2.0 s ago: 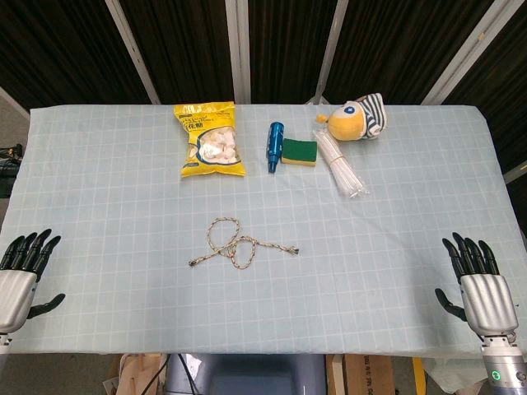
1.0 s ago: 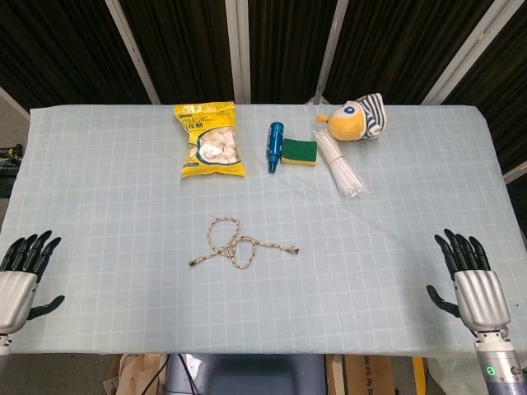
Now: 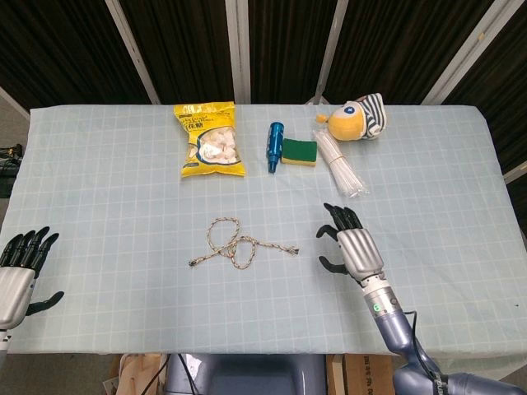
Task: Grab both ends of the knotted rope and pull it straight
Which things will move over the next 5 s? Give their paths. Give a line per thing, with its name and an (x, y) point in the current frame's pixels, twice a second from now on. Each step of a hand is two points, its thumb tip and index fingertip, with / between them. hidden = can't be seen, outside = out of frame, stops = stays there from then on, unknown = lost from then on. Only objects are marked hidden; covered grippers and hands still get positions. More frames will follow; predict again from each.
braided rope: (239, 245) (239, 245) (239, 245) (239, 245) (239, 245) (240, 246) (243, 246) (245, 248) (248, 248) stops
left hand: (63, 293)/(58, 235) (63, 291)/(58, 233) (64, 290)/(57, 231) (64, 290)/(57, 230) (65, 290)/(58, 230) (66, 290)/(58, 230) (71, 290)/(67, 231) (119, 261)/(122, 226) (161, 257)/(163, 235) (192, 259)/(193, 245) (205, 263)/(207, 253)
right hand: (320, 258)/(318, 236) (297, 256)/(296, 240) (285, 255)/(285, 243) (282, 254)/(283, 244) (287, 253)/(287, 247) (289, 254)/(290, 249) (300, 254)/(300, 249) (301, 257)/(302, 252) (305, 255)/(306, 250) (307, 254)/(308, 249) (309, 252)/(309, 247)

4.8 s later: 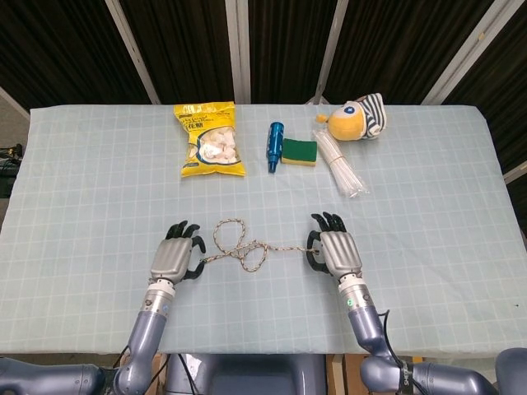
braided rope: (251, 247) (253, 247) (253, 246) (254, 245) (259, 242) (266, 239) (266, 246) (270, 249) (268, 252) (263, 258) (259, 263)
left hand: (203, 262)/(204, 251) (208, 265)/(210, 255) (208, 263)/(209, 256) (203, 259)/(204, 254) (176, 248)/(177, 243) (135, 245)/(136, 240) (110, 249)/(110, 244) (103, 253)/(103, 248) (97, 258)/(96, 253) (94, 261)/(93, 256) (93, 263)/(93, 258)
right hand: (308, 253)/(309, 248) (310, 251)/(310, 246) (311, 251)/(312, 246) (319, 248)/(320, 243) (354, 237)/(355, 232) (398, 235)/(399, 230) (423, 239)/(425, 234) (434, 244)/(437, 240) (437, 250)/(439, 246) (431, 258)/(433, 253) (425, 263)/(427, 258)

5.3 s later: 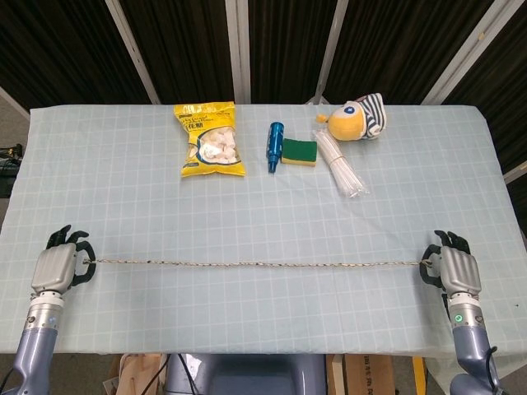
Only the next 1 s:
left hand: (94, 264)/(93, 259) (94, 269)/(93, 247) (88, 279)/(83, 231)
right hand: (422, 264)/(425, 260) (423, 266)/(427, 235) (437, 261)/(444, 220)

